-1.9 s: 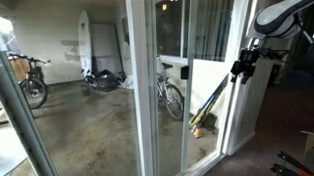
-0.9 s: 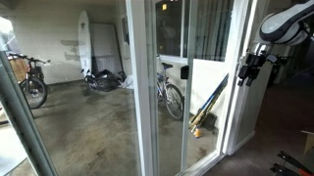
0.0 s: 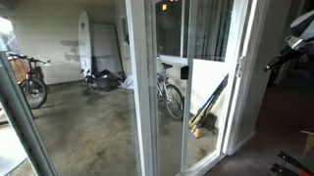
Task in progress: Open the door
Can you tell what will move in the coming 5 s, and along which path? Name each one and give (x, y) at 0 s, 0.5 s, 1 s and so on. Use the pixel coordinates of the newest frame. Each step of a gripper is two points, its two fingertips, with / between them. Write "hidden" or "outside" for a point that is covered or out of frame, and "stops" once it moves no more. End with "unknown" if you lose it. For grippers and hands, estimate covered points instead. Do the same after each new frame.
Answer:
gripper: (271, 70)/(264, 71) (269, 67)/(262, 67) (263, 66)/(257, 65) (256, 64)/(250, 63) (254, 63)/(247, 63) (253, 64)/(246, 64) (253, 64)/(246, 64) (253, 64)/(246, 64) (251, 60)/(245, 61) (250, 69)/(245, 70) (244, 75)/(239, 76)

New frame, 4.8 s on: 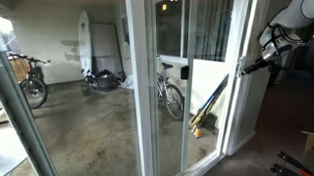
white-framed sliding glass door: (185, 82) (185, 82) (185, 82) (185, 82) (185, 82) (185, 82) (185, 82) (185, 82) (185, 82) (182, 82) (174, 83)
gripper: (247, 74)/(242, 75) (244, 75)/(240, 77) (243, 77)/(239, 79) (245, 80)/(242, 82) (247, 74)/(244, 76) (242, 72)/(239, 74) (240, 71)/(236, 74) (236, 72)/(233, 75) (236, 72)/(232, 75) (235, 72)/(231, 76) (231, 73)/(227, 79)

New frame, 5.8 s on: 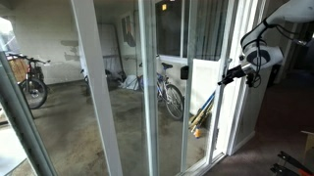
white-framed sliding glass door: (155, 83) (151, 83) (151, 83) (150, 83) (143, 84) (128, 84) (111, 84) (100, 86) (95, 87) (92, 87) (91, 87)
gripper: (221, 78)/(218, 84) (220, 79)/(218, 85) (220, 79)/(218, 85) (219, 78)/(217, 85) (217, 78)/(215, 86) (212, 81)/(210, 90) (205, 84)/(204, 94) (196, 87)/(197, 98) (186, 92)/(187, 104) (177, 90)/(180, 104) (181, 92)/(184, 105)

